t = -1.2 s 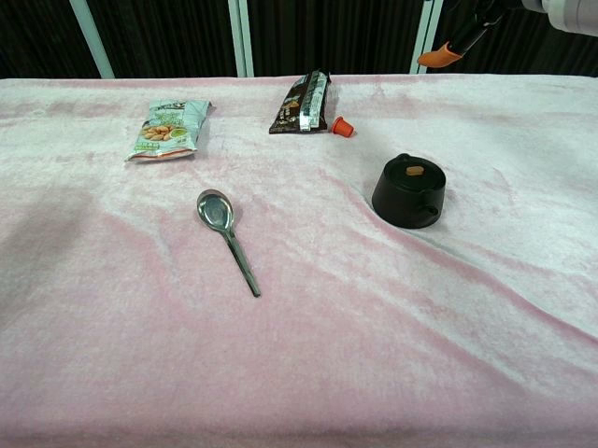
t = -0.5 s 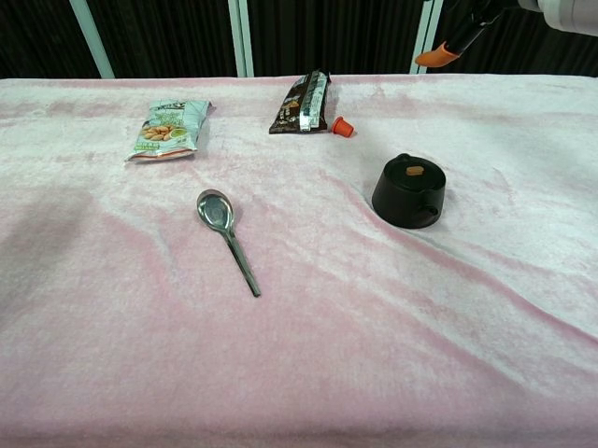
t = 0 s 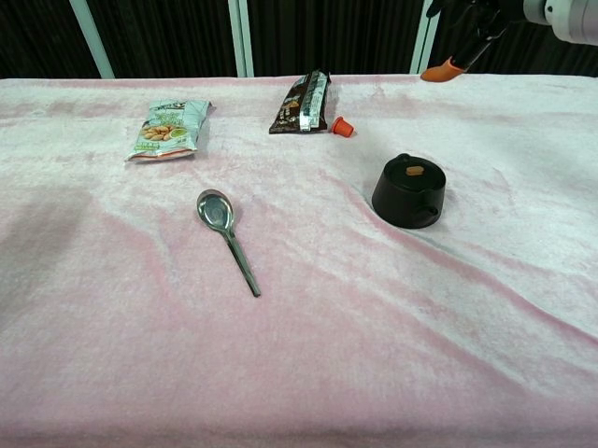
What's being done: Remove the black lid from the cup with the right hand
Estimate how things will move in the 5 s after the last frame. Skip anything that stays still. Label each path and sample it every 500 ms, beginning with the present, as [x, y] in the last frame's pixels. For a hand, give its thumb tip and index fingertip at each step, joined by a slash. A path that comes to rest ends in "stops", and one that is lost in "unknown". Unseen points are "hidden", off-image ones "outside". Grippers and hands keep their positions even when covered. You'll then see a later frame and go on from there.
black lid with wooden knob: [414, 175] [414, 175] [414, 175] [414, 175] [414, 175] [413, 174] [410, 172] [419, 139] [501, 163] [524, 199] [519, 234]
robot hand with orange thumb: [421, 77]/[404, 0] [428, 143]/[403, 95] [418, 164]/[405, 139] [420, 173]/[415, 157] [417, 174]/[415, 164] [413, 172]/[411, 164] [410, 170]/[409, 161] [420, 134]/[420, 125] [503, 157]/[500, 148] [525, 196]/[520, 184] [520, 234]/[511, 217]

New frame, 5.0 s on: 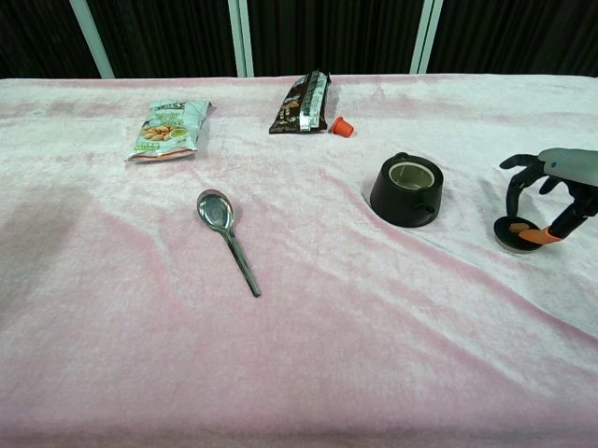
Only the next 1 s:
robot hand with orange thumb: [520, 234]/[511, 217] [557, 183]/[530, 106] outside

